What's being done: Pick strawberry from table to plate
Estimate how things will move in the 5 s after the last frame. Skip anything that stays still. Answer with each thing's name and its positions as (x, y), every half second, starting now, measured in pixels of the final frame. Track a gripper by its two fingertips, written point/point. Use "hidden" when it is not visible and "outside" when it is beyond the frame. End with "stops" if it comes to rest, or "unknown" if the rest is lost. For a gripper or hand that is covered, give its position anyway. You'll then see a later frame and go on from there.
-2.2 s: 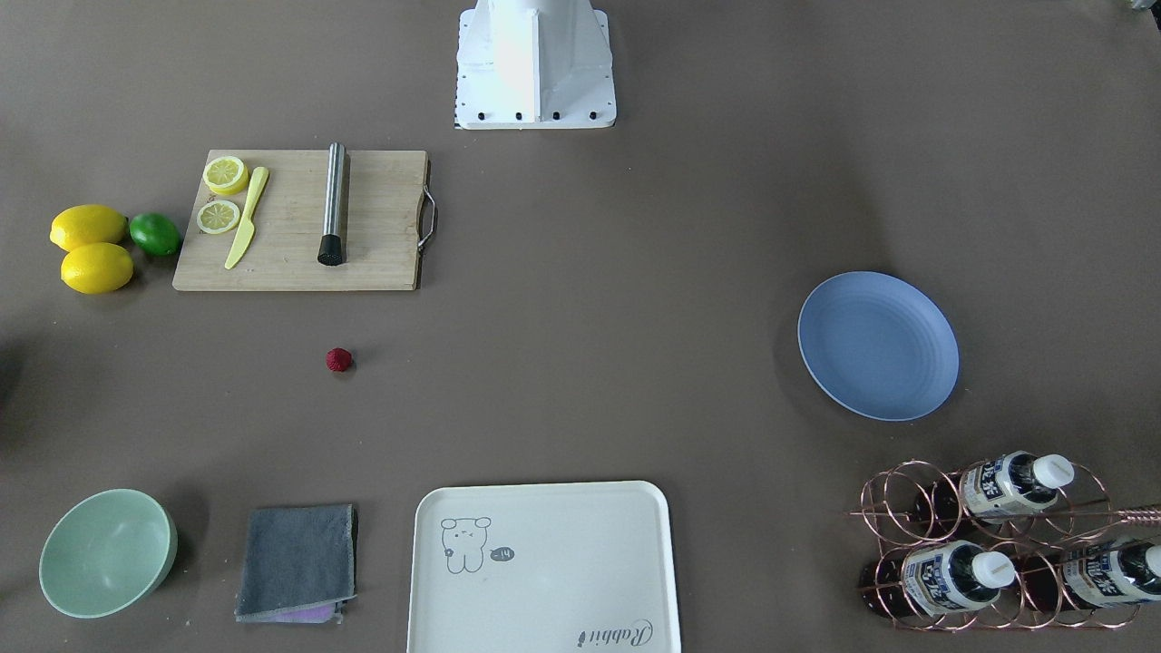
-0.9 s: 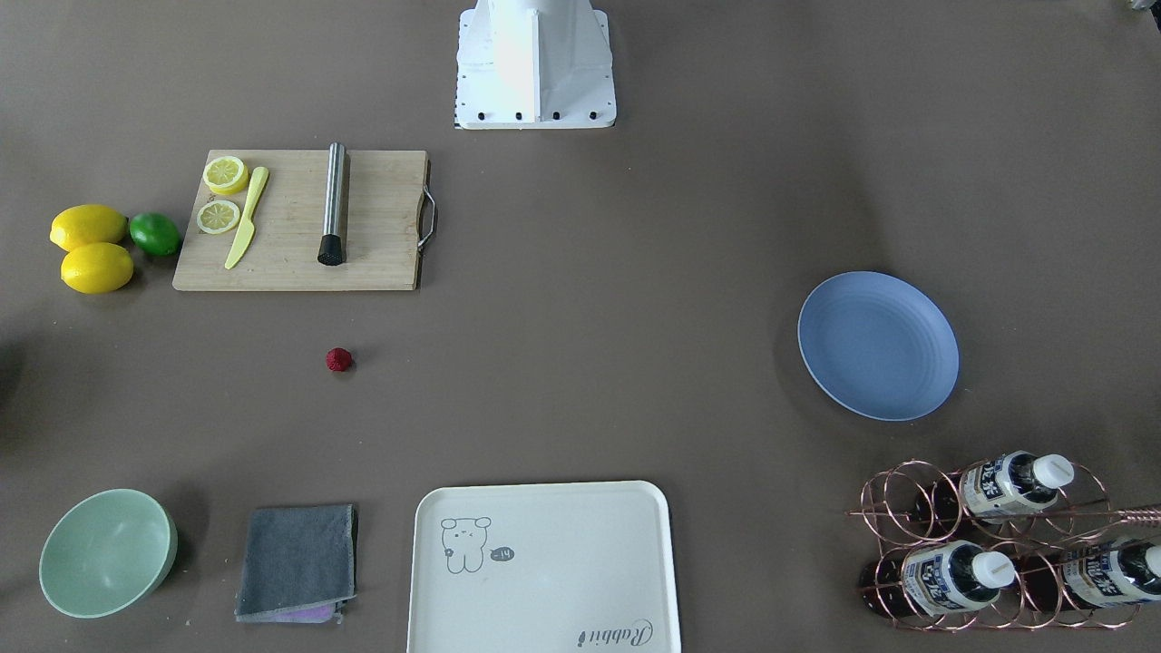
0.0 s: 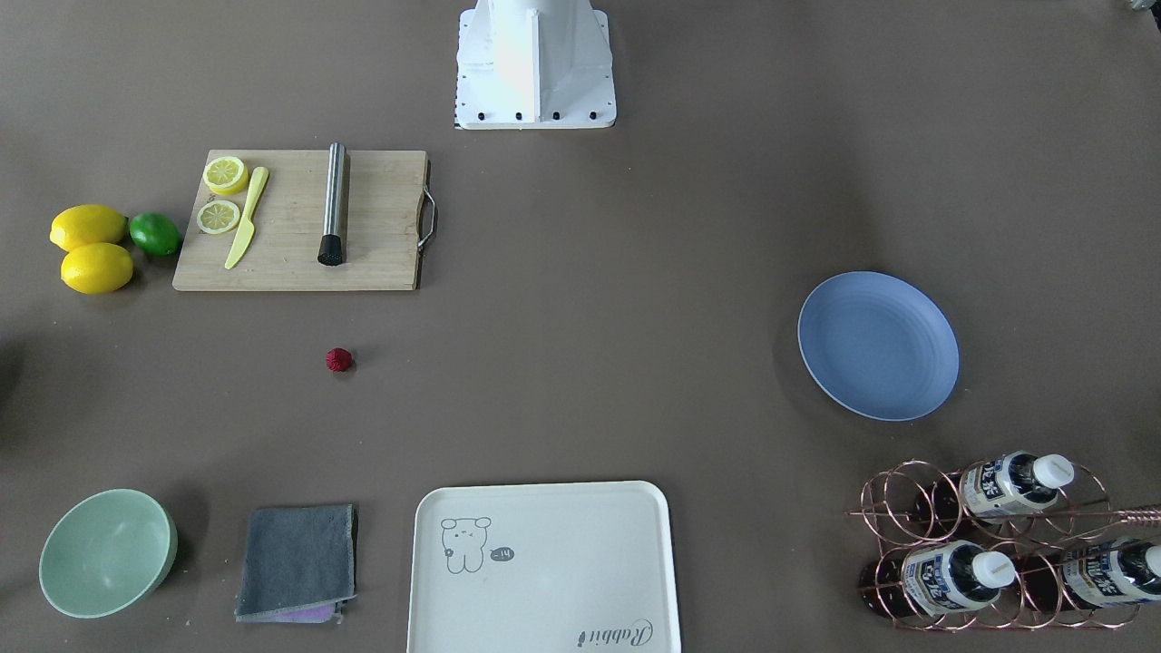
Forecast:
blue plate: (878, 346) (878, 346) (878, 346) (878, 346) (878, 346) (877, 346) (867, 345) (792, 352) (718, 359) (633, 346) (547, 332)
robot's left gripper: outside outside (1152, 361)/(1084, 346) (1045, 357)/(987, 345) (995, 362)/(944, 352) (960, 358)/(918, 350) (929, 352)/(909, 348) (895, 355)/(891, 354) (790, 351)/(787, 350) (654, 332)/(651, 332) (603, 316)/(600, 316)
robot's right gripper: outside outside (94, 330)/(19, 348) (291, 326)/(226, 336) (313, 326)/(249, 335) stops

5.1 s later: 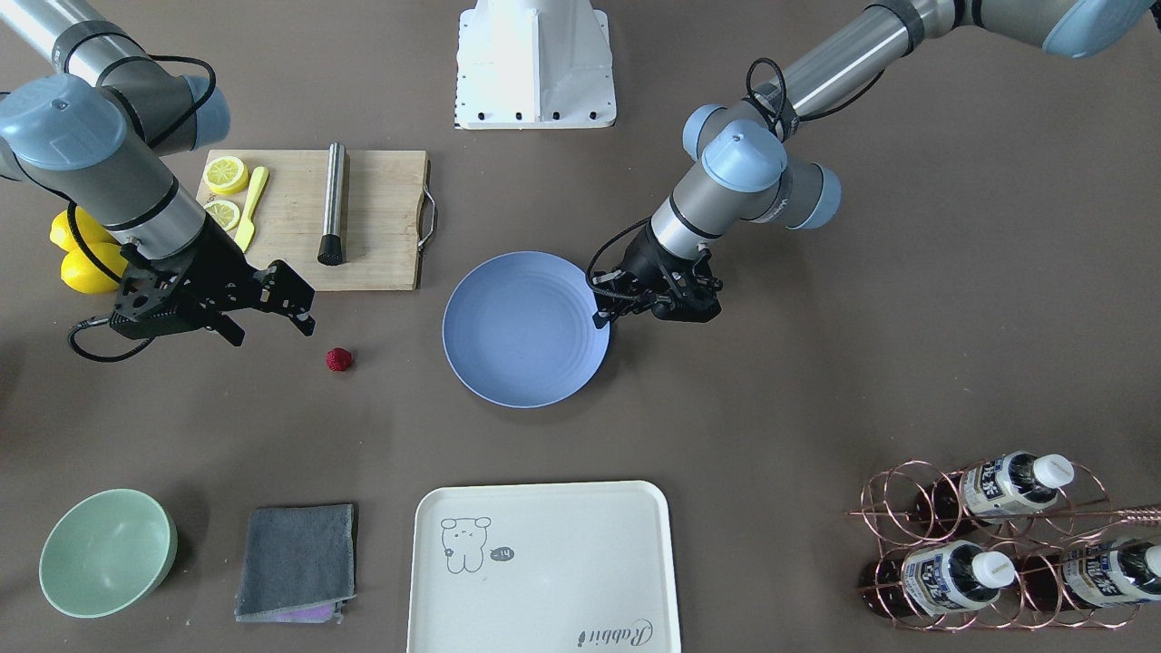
red strawberry: (337, 359) (337, 359) (337, 359) (337, 359) (337, 359) (345, 357) (365, 352) (404, 342) (461, 327) (492, 322) (508, 323)
robot's left gripper: (604, 317)/(601, 317) (644, 330)/(608, 327) (687, 328)/(636, 322) (891, 347)/(839, 337) (1114, 335)/(1056, 321) (1149, 321)/(1091, 309) (1151, 315)/(1093, 304) outside/(1111, 303) outside outside outside
robot's right gripper: (310, 331)/(245, 340) (327, 325)/(265, 332) (344, 340)/(282, 341) (347, 354)/(289, 352) (356, 359)/(302, 356) (357, 360)/(313, 356) (364, 356)/(342, 355) (427, 341)/(403, 340) (493, 321)/(470, 320) (520, 317)/(498, 316) (540, 325)/(517, 323)

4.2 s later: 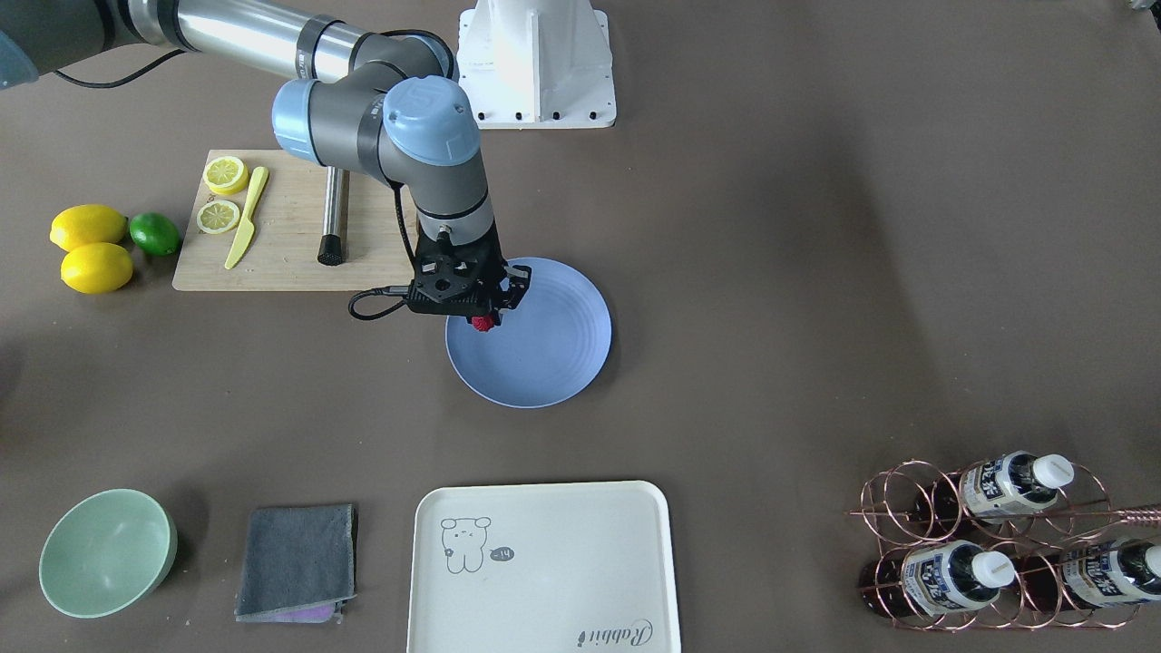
red strawberry: (481, 321) (498, 322) (514, 324) (526, 325) stops
robot's right gripper: (505, 320)/(483, 318) (530, 319)/(508, 318) (543, 326)/(516, 324) (557, 327)/(502, 324) (505, 358)/(434, 358) (210, 406)/(113, 416) outside outside outside outside outside

